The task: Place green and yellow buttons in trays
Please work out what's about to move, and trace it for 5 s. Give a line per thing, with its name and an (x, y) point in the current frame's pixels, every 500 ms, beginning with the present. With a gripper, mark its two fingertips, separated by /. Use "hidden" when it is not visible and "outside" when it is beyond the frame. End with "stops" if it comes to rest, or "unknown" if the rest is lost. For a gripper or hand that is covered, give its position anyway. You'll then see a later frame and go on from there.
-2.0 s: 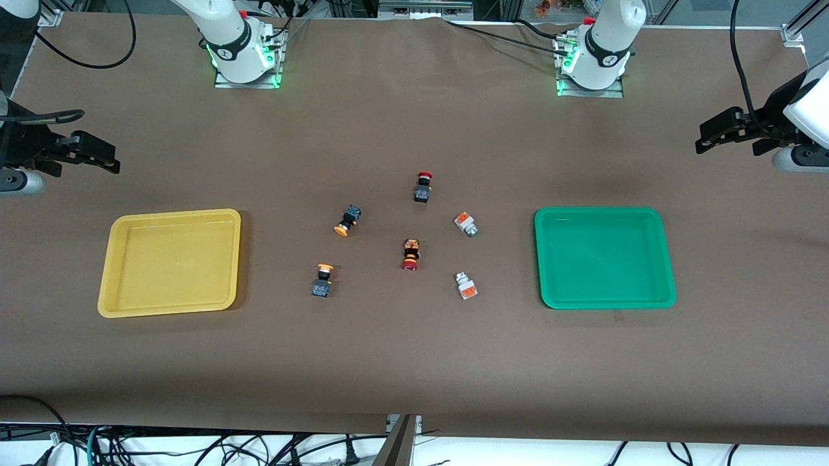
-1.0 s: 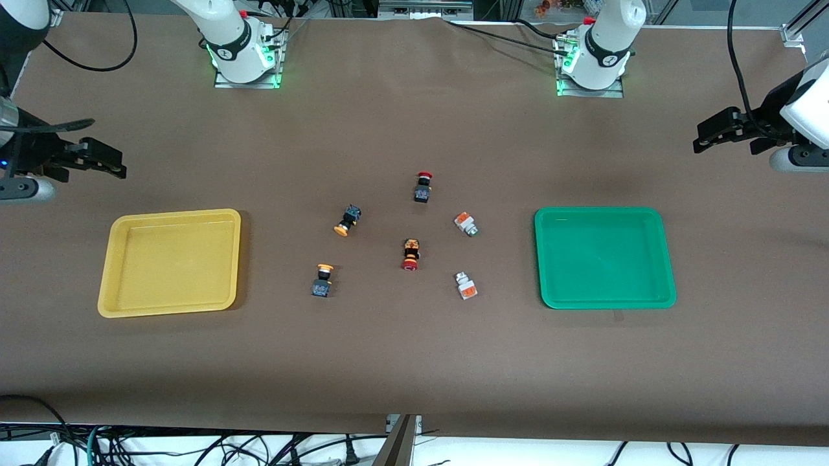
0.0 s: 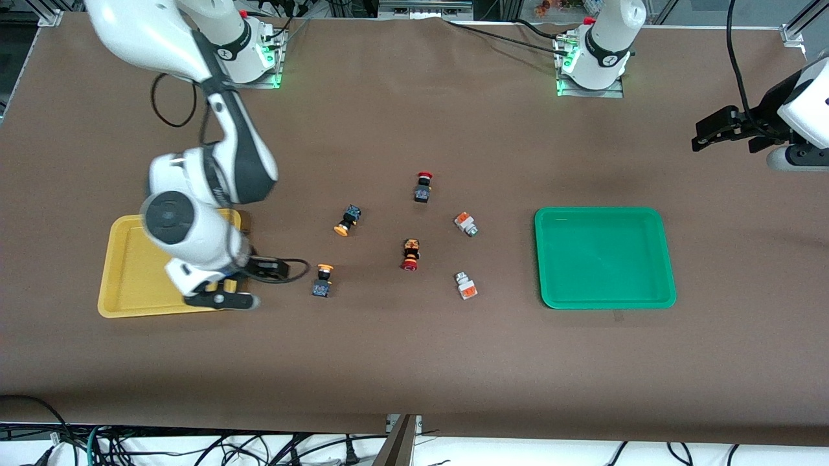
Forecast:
yellow-capped black button: (323, 280) (322, 280) (276, 279) (230, 279) (189, 276) (172, 265) stops
yellow-capped black button: (347, 220) (347, 220) (347, 220) (347, 220) (347, 220) (347, 220) (347, 220) (347, 220) (347, 221) (335, 229) (259, 257)
white and orange button with green cap: (466, 224) (466, 224) (466, 224) (466, 224) (466, 224) (466, 224) (467, 226) (468, 228) (559, 244) (607, 246) (604, 246)
robot's left gripper: (695, 146)/(748, 147) (692, 149)/(744, 150) (639, 165)/(686, 164) (506, 201)/(543, 191) (453, 221)/(481, 204) (452, 233)/(478, 215) (456, 230)/(474, 219) (464, 234)/(476, 228) (553, 253)/(567, 250) (599, 249)/(613, 248) (589, 250)/(620, 248)
robot's right gripper: (238, 275)/(278, 278) (298, 295)/(332, 302) (305, 291)/(334, 297) (293, 292)/(308, 293) (175, 289)/(191, 287) (152, 271)/(173, 269) (223, 251)/(260, 254) (329, 227)/(361, 237) (339, 214)/(369, 225) (340, 220)/(354, 226) (233, 252)/(249, 254)

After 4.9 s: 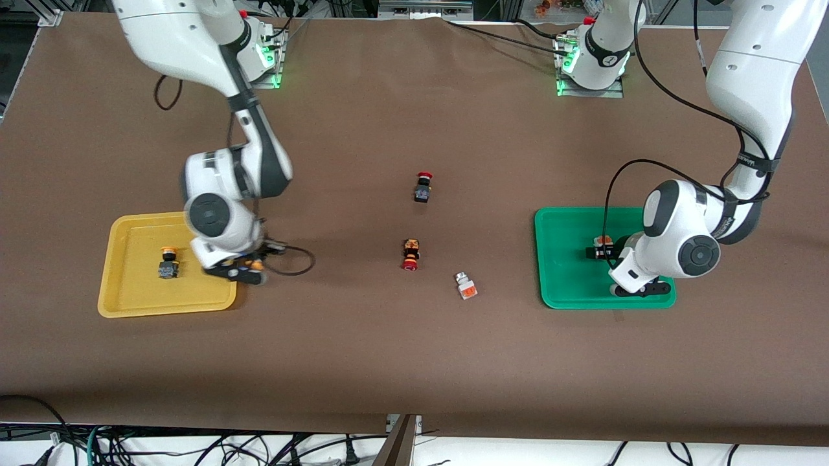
yellow-capped black button: (263, 256) (239, 258) (216, 261) (193, 263) stops
white and orange button with green cap: (466, 286) hidden hidden hidden hidden hidden hidden (573, 251) stops
robot's left gripper: (591, 251)/(618, 249) (546, 255)/(583, 250) (459, 280)/(490, 265) (449, 297)/(478, 281) (459, 293)/(474, 288) (488, 297)/(503, 294) (574, 272)/(591, 271) (562, 258)/(580, 258) (568, 264)/(605, 263) (600, 253)/(645, 250) (646, 230)/(695, 229)
robot's right gripper: (252, 248)/(268, 252) (179, 255)/(200, 257) (155, 246)/(197, 245) (101, 214)/(151, 213) (60, 160)/(114, 157) (68, 156)/(120, 153) stops

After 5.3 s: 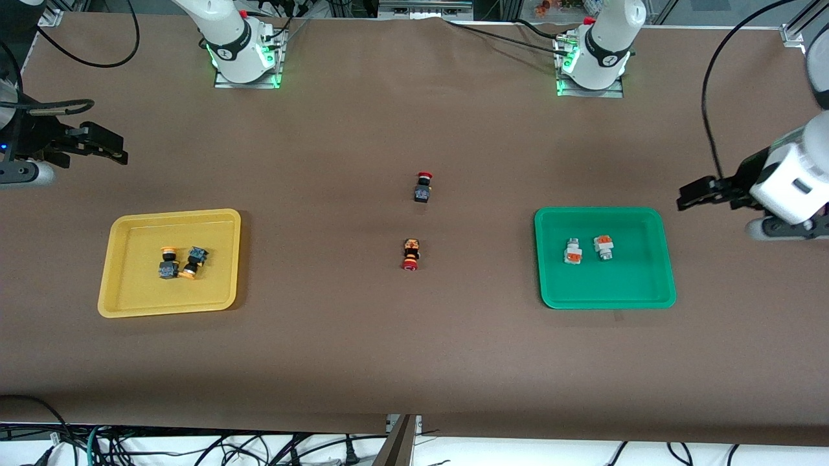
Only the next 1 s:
robot's left gripper: (681, 205)/(729, 203) (678, 182)/(725, 182) (680, 178)/(727, 178)

